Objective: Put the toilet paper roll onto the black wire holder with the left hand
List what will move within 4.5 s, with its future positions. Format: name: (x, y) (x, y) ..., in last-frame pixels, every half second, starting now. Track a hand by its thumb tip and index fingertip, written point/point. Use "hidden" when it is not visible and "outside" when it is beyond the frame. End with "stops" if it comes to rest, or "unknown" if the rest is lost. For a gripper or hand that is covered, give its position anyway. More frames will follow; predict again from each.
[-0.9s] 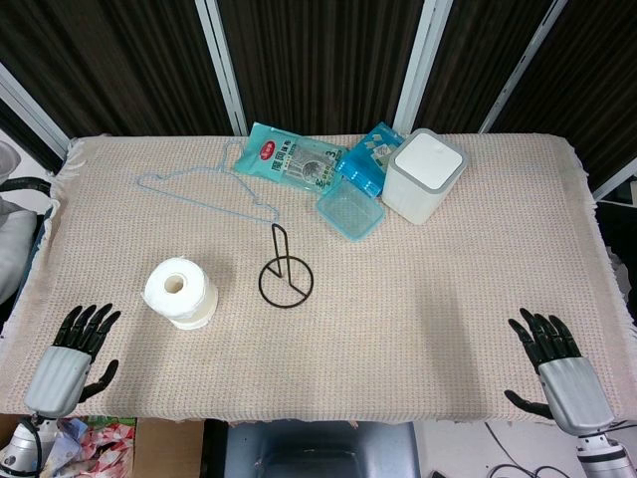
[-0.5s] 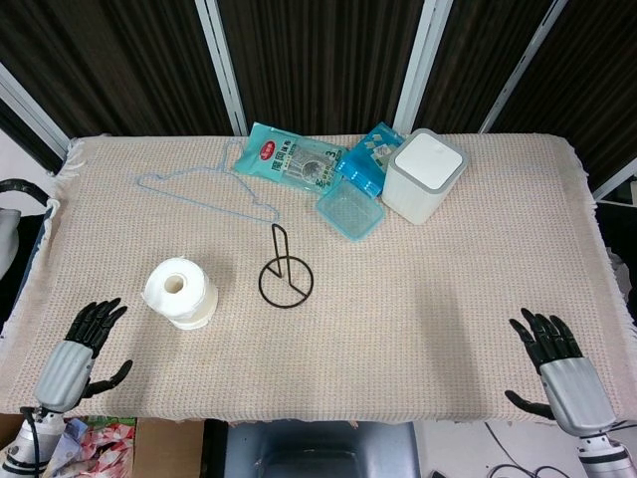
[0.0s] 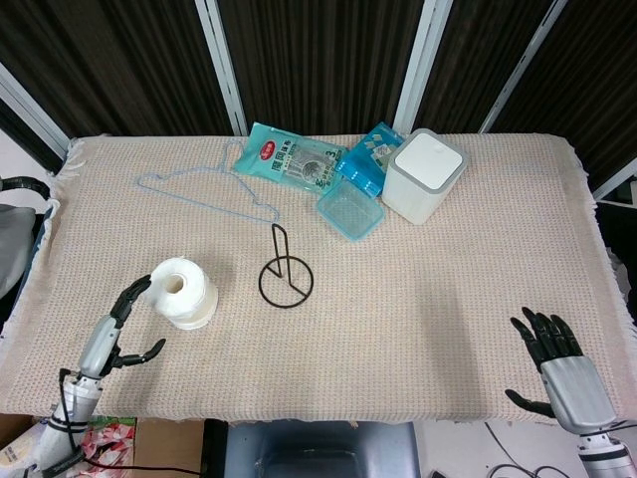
white toilet paper roll: (181, 294) (181, 294) (184, 292) (185, 291) (176, 280) (177, 235) (211, 205) (254, 203) (272, 212) (275, 217)
left robot hand: (163, 341)/(150, 283) (180, 325)/(167, 271) (186, 319)/(173, 266) (186, 312)/(176, 265) (175, 302)/(167, 260) (170, 261)/(157, 215) (203, 232)/(191, 182) (249, 230)/(244, 181) (267, 238)/(268, 189) (271, 245)/(269, 183)

